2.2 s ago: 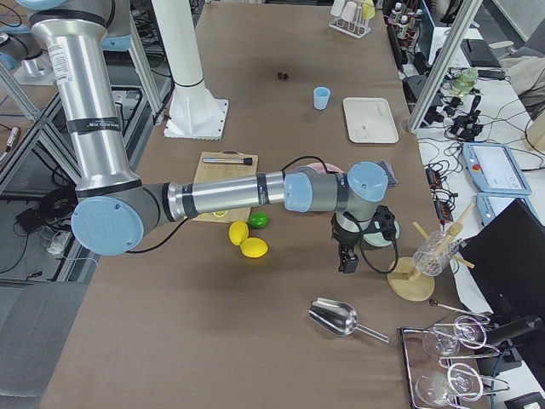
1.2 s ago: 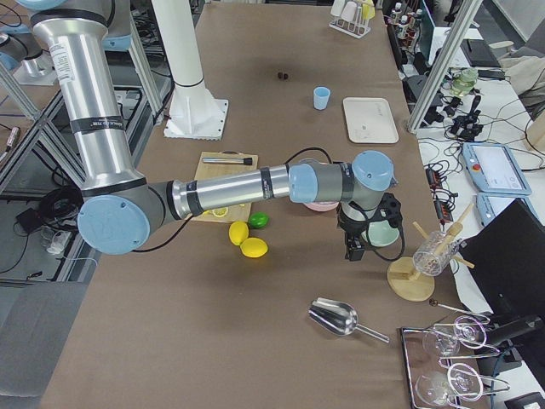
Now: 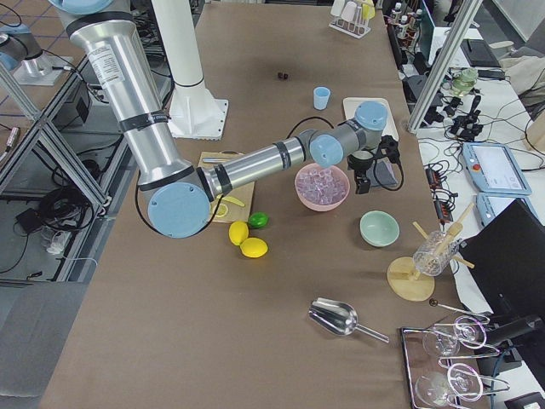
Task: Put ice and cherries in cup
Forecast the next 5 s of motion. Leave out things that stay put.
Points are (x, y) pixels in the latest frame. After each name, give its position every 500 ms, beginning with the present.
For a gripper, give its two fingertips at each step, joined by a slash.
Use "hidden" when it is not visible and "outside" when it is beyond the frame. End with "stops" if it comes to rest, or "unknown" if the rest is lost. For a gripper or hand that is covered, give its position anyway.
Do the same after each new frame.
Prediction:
clear ice cube: (330, 190) (330, 190) (330, 190) (330, 190) (330, 190) (330, 190) (330, 188) (330, 186) (329, 154) (327, 114) (323, 101)
robot's right gripper: (350, 170)/(358, 192) (336, 160)/(345, 180) (326, 166)/(335, 184) (320, 173)/(329, 192) (319, 177)/(327, 193) (320, 181)/(324, 190) (322, 182)/(324, 187) (324, 180)/(327, 185) (335, 159)/(337, 164) (329, 109)/(331, 114) (316, 88)/(317, 92)

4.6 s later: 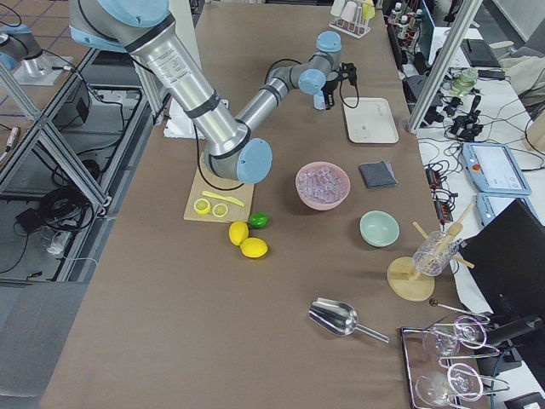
clear ice cube: (327, 108) (322, 99) (318, 91) (320, 92) (322, 94) (322, 95) hidden hidden hidden hidden hidden
robot's right gripper: (327, 105)/(328, 109) (316, 87)/(317, 91) (319, 87)/(320, 91) (321, 89)/(321, 92) (322, 89)/(323, 92) (323, 89)/(324, 94) (327, 87)/(328, 94) (341, 119)/(345, 130) (338, 154)/(347, 167) (327, 166)/(337, 180) (321, 172)/(331, 185)

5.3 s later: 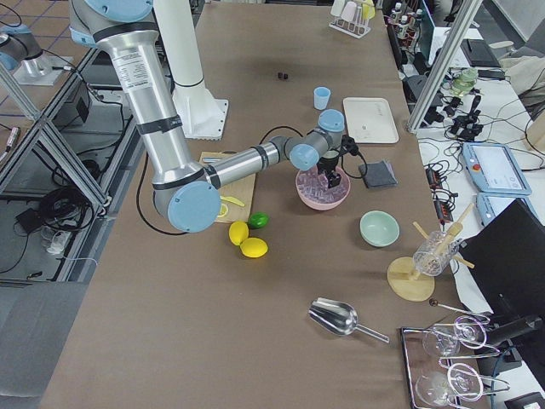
clear ice cube: (328, 187) (328, 187) (328, 186) (330, 157) (331, 126) (322, 83) (322, 85) (323, 88) (323, 90) (324, 93) hidden
robot's right gripper: (321, 174)/(330, 187) (321, 181)/(328, 189) (323, 183)/(327, 188) (327, 172)/(330, 176) (328, 118)/(331, 122) (321, 79)/(322, 83) (320, 87)/(322, 90) (320, 87)/(321, 90) (322, 87)/(323, 89) (323, 85)/(326, 90) (333, 88)/(341, 102)

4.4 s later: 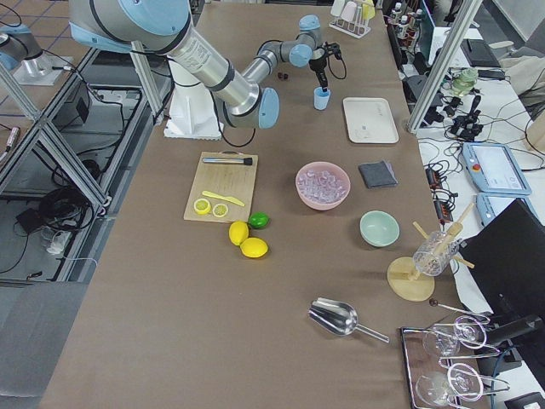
clear ice cube: (326, 195) (326, 195) (326, 195) (326, 195) (326, 195) (328, 197) (329, 198) (326, 195) (325, 188) (325, 163) (325, 126)
robot's right gripper: (323, 86)/(325, 90) (332, 83)/(338, 96) (335, 129)/(346, 144) (321, 165)/(333, 180) (317, 175)/(329, 189) (318, 184)/(330, 198) (318, 184)/(330, 198) (322, 187)/(327, 193) (322, 188)/(326, 192) (323, 170)/(327, 174) (325, 111)/(328, 115)

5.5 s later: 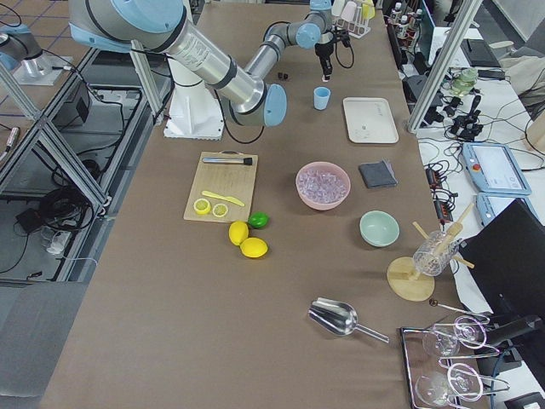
robot's left gripper: outside outside outside outside outside outside (325, 3)/(323, 8) (317, 23)/(315, 29) (311, 48)/(307, 54) (301, 60)/(296, 67) (293, 63)/(288, 71)
robot's right gripper: (326, 77)/(327, 80) (328, 79)/(329, 82) (327, 80)/(328, 83) (326, 84)/(328, 87) (325, 85)/(327, 88) (325, 80)/(329, 89) (336, 99)/(343, 114) (339, 150)/(349, 171) (305, 226)/(314, 253) (293, 244)/(301, 272) (297, 240)/(305, 268)

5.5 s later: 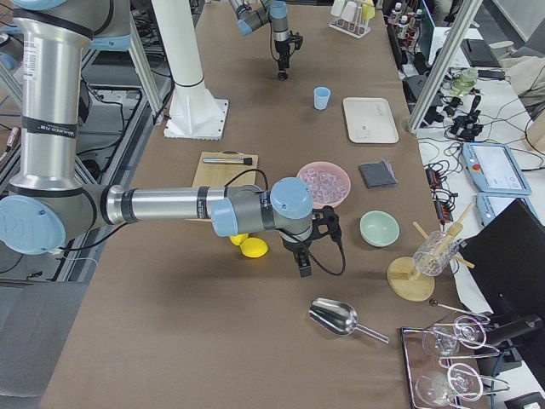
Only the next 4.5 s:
pair of dark cherries: (283, 76) (283, 75) (284, 75) (284, 74) (292, 79) (303, 78) (322, 78) (324, 82) (326, 87) (325, 91)
robot's left gripper: (286, 68)/(283, 76) (285, 72)/(283, 78) (285, 74)/(284, 77) (285, 74)/(284, 76) (288, 75)/(287, 76) (305, 72)/(304, 74) (325, 75)/(324, 77) (330, 82)/(330, 83) (328, 82)/(327, 83) (324, 84)/(324, 86)

